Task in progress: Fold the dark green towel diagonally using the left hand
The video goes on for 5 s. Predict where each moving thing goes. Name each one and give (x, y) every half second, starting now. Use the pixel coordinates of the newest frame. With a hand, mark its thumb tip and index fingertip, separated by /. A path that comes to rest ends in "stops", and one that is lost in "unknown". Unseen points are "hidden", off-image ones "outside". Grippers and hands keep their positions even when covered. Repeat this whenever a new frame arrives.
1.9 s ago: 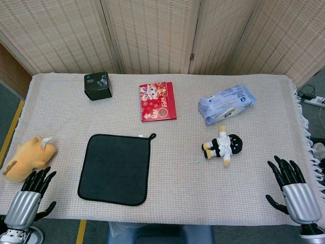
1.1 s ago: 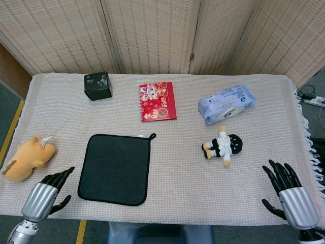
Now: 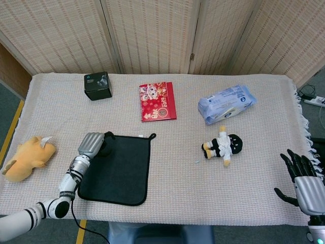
dark green and yellow towel: (116, 169) (116, 169) (116, 169) (116, 169) (116, 169) (116, 170) (115, 175) (115, 180) (114, 182) stops
left robot hand: (111, 150)/(114, 139) (117, 144)/(119, 134) (119, 142)/(122, 134) (119, 140)/(121, 136) (120, 139)/(120, 137) (120, 143)/(121, 141) (115, 161)/(116, 158) (112, 175)/(113, 173) (112, 185)/(113, 183) (109, 192)/(110, 190) (109, 194)/(110, 192)
right robot hand: (275, 189)/(281, 155) (284, 188)/(294, 154) (290, 188)/(300, 154) (290, 188)/(301, 154) (290, 188)/(301, 154) (288, 190)/(299, 156) (284, 193)/(293, 158) (280, 196)/(288, 162) (277, 199)/(284, 164) (275, 200)/(280, 165) (274, 200)/(280, 165)

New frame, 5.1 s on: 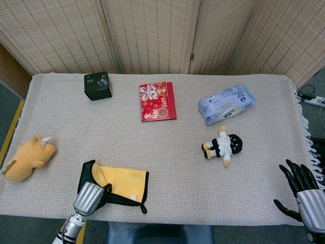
left robot hand: (109, 195)/(110, 192) (107, 198)/(113, 187) (102, 183)/(110, 171) (101, 169)/(111, 155) (104, 164)/(110, 155) (106, 163)/(109, 159) (105, 164)/(107, 161) (102, 166)/(103, 163) (92, 173)/(94, 171) (86, 180)/(92, 166) (74, 179)/(78, 157)
right robot hand: (274, 200)/(280, 165) (274, 200)/(279, 165) (273, 199)/(278, 164) (275, 195)/(280, 161) (278, 193)/(284, 159) (278, 194)/(284, 159) (278, 194)/(285, 159) (277, 194)/(284, 160) (275, 195)/(281, 161) stops

